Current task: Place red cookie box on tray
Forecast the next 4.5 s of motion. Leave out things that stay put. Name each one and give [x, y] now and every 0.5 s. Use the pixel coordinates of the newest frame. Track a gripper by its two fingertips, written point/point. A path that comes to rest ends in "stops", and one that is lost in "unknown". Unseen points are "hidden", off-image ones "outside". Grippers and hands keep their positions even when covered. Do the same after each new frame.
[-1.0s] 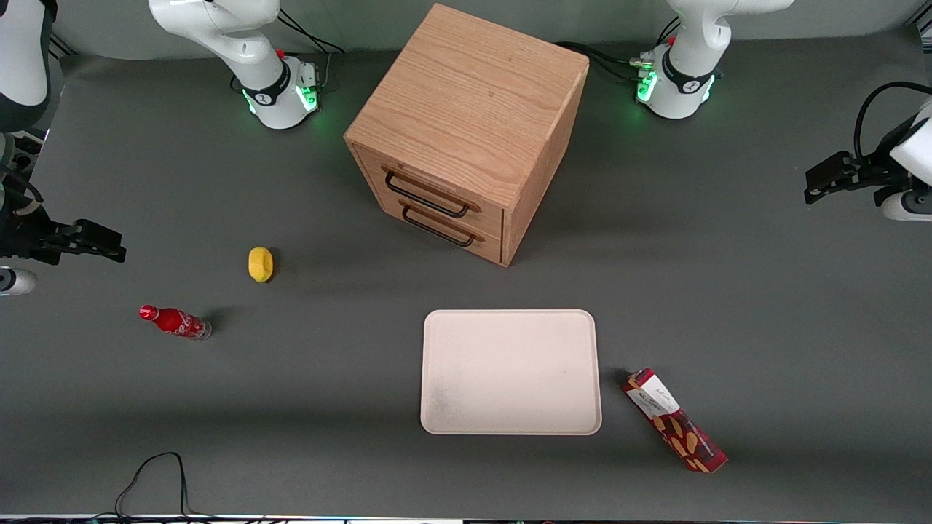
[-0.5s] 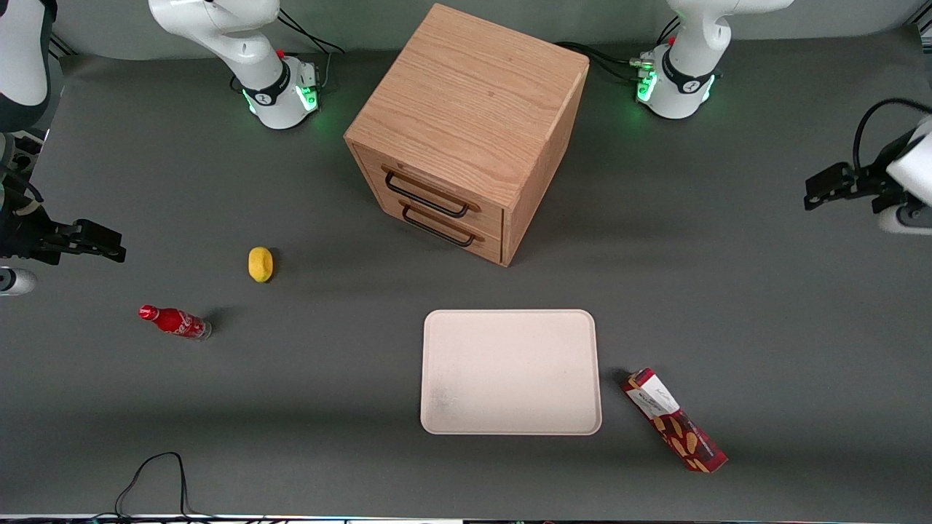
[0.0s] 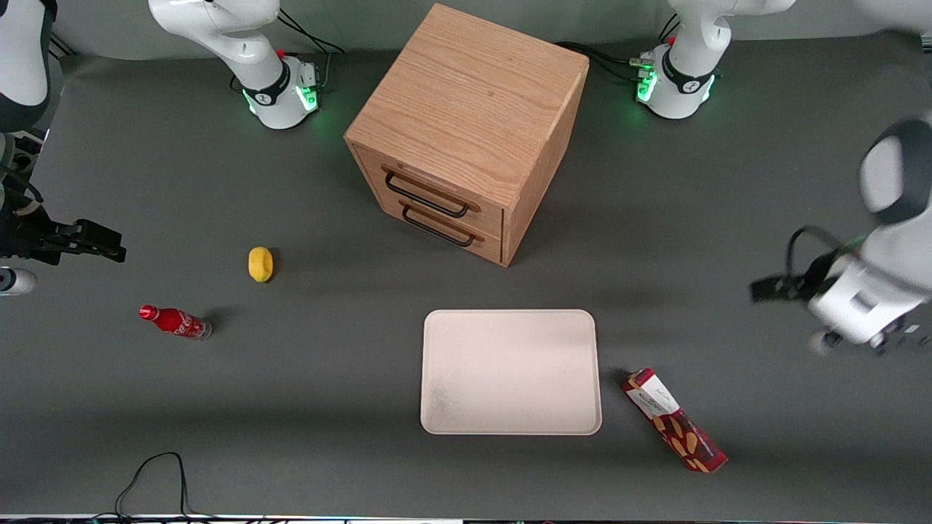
red cookie box: [674, 421] [674, 421] [674, 421] [677, 419] [683, 408] [684, 386] [629, 351] [585, 360] [582, 364] [578, 368]
gripper: [755, 298]/[812, 296] [680, 389]/[720, 369] [671, 420]/[699, 392] [678, 422]/[690, 409] [685, 420]/[686, 420] [693, 390]/[694, 389] [632, 354]/[633, 354] [588, 363]/[589, 363] [579, 369]/[580, 369] [574, 374]/[583, 374]

